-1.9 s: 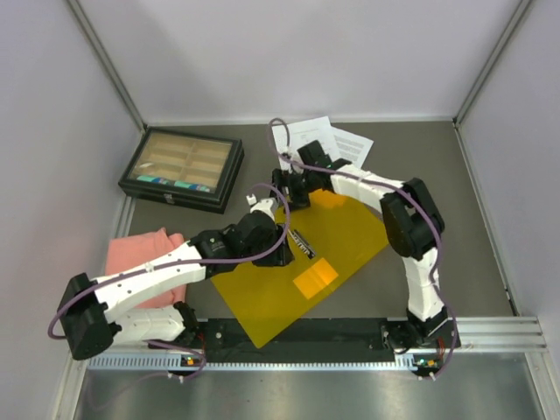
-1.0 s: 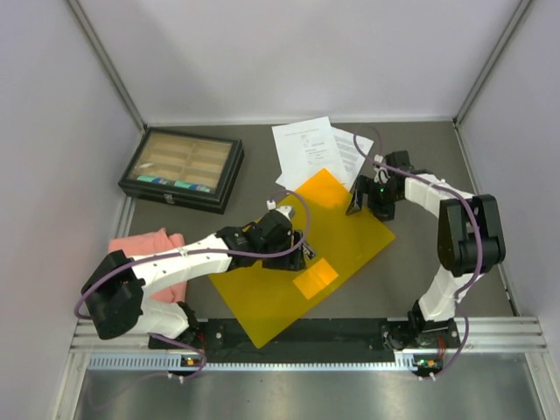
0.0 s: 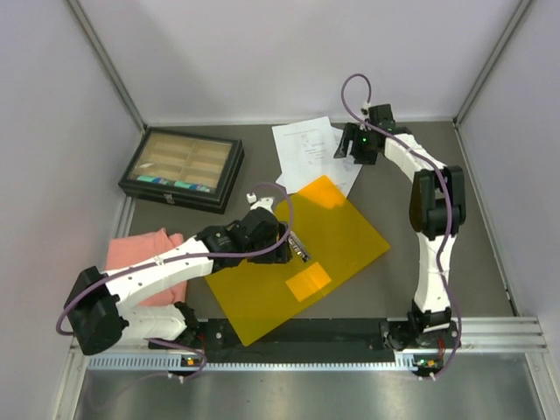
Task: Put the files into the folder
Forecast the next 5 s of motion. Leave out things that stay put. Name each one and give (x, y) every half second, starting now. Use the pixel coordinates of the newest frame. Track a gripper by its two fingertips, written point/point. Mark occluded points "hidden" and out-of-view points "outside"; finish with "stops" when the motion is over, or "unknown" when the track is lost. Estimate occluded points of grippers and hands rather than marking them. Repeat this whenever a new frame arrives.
robot's left gripper: (270, 255)/(290, 255) (263, 207)/(276, 201) (301, 159)/(302, 158) (299, 164)/(299, 164) stops
robot's right gripper: (335, 157)/(354, 162) (333, 162)/(350, 167) (332, 157)/(348, 162) (327, 157)/(341, 162) (320, 154)/(331, 161) (328, 153)/(344, 158) (322, 159)/(339, 161) (317, 158)/(332, 163) (320, 158)/(331, 167) (321, 149)/(339, 157) (333, 163)/(353, 170)

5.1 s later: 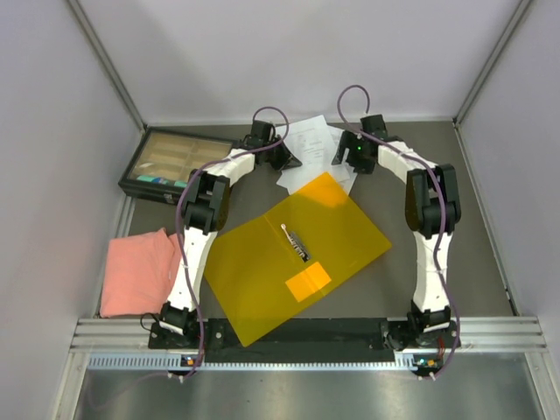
white sheet with sparse text: (308, 153) (309, 154) (309, 153) (324, 141) (349, 127) (315, 192) (325, 225) (331, 229) (334, 228) (338, 229) (341, 231)
robot's left gripper: (300, 165)/(300, 165) (300, 165)/(300, 165) (300, 165)/(300, 165) (295, 164)/(302, 159) (265, 151)/(281, 144) (251, 244)/(268, 238) (248, 261)/(263, 256) (246, 266)/(261, 260) stops
robot's right gripper: (333, 165)/(352, 172) (325, 166)/(337, 174) (325, 160)/(333, 169) (331, 159)/(331, 159) (358, 107)/(358, 107) (309, 183)/(309, 183) (352, 232)/(352, 232) (362, 230)/(362, 230) (359, 232)/(359, 232) (361, 240)/(361, 240) (367, 235)/(367, 235)

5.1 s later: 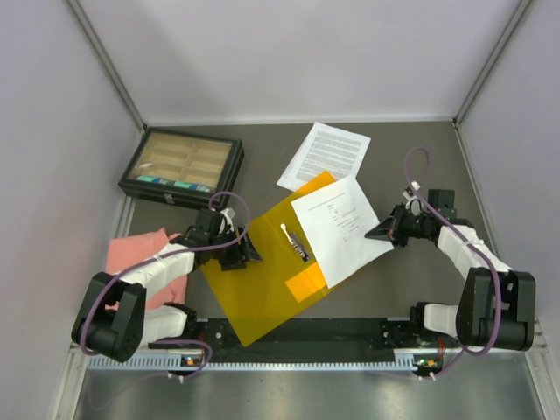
white sheet with sparse text: (341, 230) (338, 232) (336, 228) (332, 227) (327, 228) stops
robot's left gripper: (246, 265)/(261, 259) (246, 265)/(261, 259) (249, 264)/(263, 258) (249, 264)/(263, 258) (249, 264)/(264, 258) (249, 264)/(264, 258) (250, 264)/(264, 258) (250, 264)/(264, 258) (258, 232)/(274, 225) (294, 166)/(303, 159) (303, 163)/(309, 157)
robot's right gripper: (366, 235)/(366, 235) (362, 236)/(362, 236) (360, 239)/(360, 239) (355, 230)/(355, 230) (353, 233)/(353, 233) (351, 232)/(351, 232) (350, 230)/(350, 231) (348, 231)/(359, 233) (362, 189)/(387, 193) (349, 165)/(367, 175) (350, 163)/(363, 173)

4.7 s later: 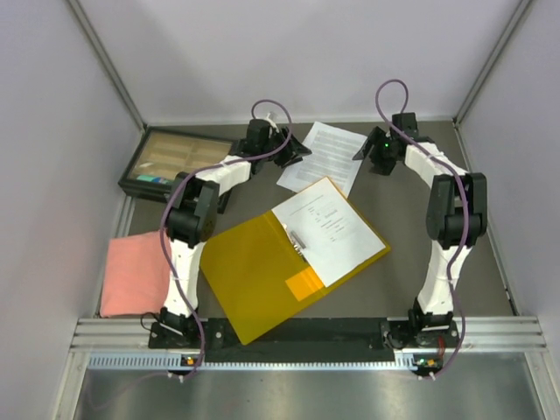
white sheet with dense text: (328, 161) (328, 161) (327, 161) (327, 161) (326, 160) (323, 157) (322, 148) (362, 136) (364, 140) (331, 202) (339, 223)
robot's left gripper: (302, 158)/(310, 152) (300, 167)/(306, 162) (300, 168)/(304, 164) (300, 168)/(303, 164) (299, 168)/(303, 164) (300, 168)/(304, 165) (296, 170)/(304, 163) (290, 156)/(301, 149) (273, 184)/(285, 178) (266, 226)/(277, 221) (265, 241)/(277, 236)
robot's right gripper: (353, 160)/(368, 170) (349, 165)/(361, 175) (342, 162)/(353, 173) (338, 166)/(347, 178) (340, 161)/(348, 171) (336, 161)/(339, 164) (350, 153)/(350, 153) (373, 134)/(374, 134) (359, 139)/(359, 139) (337, 200)/(337, 200) (360, 212)/(360, 212)

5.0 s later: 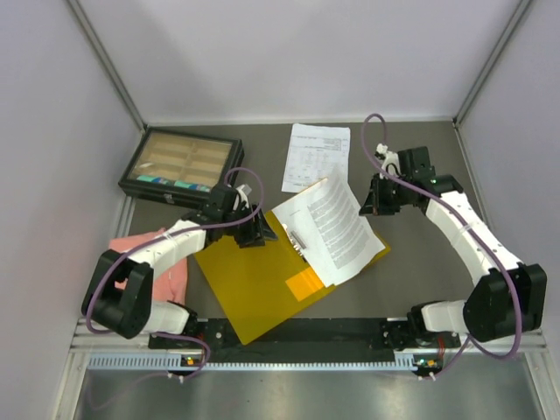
white sheet with dense text: (339, 225) (335, 227) (329, 228) (327, 228) (325, 228) (324, 228) (326, 230) stops
robot's left gripper: (265, 243)/(277, 238) (265, 247)/(277, 243) (266, 247)/(277, 242) (267, 248)/(278, 243) (267, 247)/(278, 243) (267, 248)/(278, 243) (268, 246)/(279, 241) (294, 185)/(304, 179) (305, 164)/(312, 158) (297, 168)/(303, 162) (297, 169)/(303, 162)
robot's right gripper: (360, 213)/(360, 213) (359, 216)/(360, 216) (352, 215)/(352, 215) (349, 215)/(349, 215) (347, 217)/(347, 217) (345, 217)/(345, 217) (347, 207)/(364, 201) (348, 163)/(370, 164) (338, 165)/(358, 169) (332, 166)/(348, 170) (326, 164)/(340, 171)

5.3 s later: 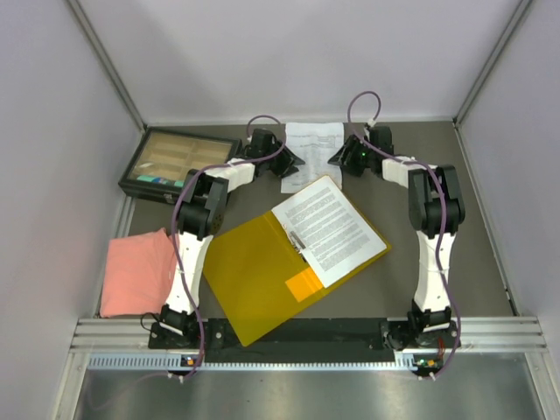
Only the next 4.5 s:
white sheet with printed table: (312, 157) (315, 158) (316, 159) (329, 155) (362, 145) (348, 163) (325, 218) (328, 225) stops
robot's left gripper: (298, 169)/(303, 163) (299, 170)/(304, 163) (299, 170)/(304, 163) (299, 166)/(311, 155) (282, 155)/(297, 147) (258, 224)/(274, 218) (260, 234)/(275, 227) (261, 237)/(276, 229) stops
robot's right gripper: (329, 163)/(339, 169) (341, 169)/(344, 170) (341, 170)/(341, 170) (360, 169)/(360, 169) (397, 135)/(397, 135) (337, 171)/(337, 171) (360, 213)/(360, 213) (366, 216)/(366, 216) (362, 212)/(362, 212) (358, 213)/(358, 213)

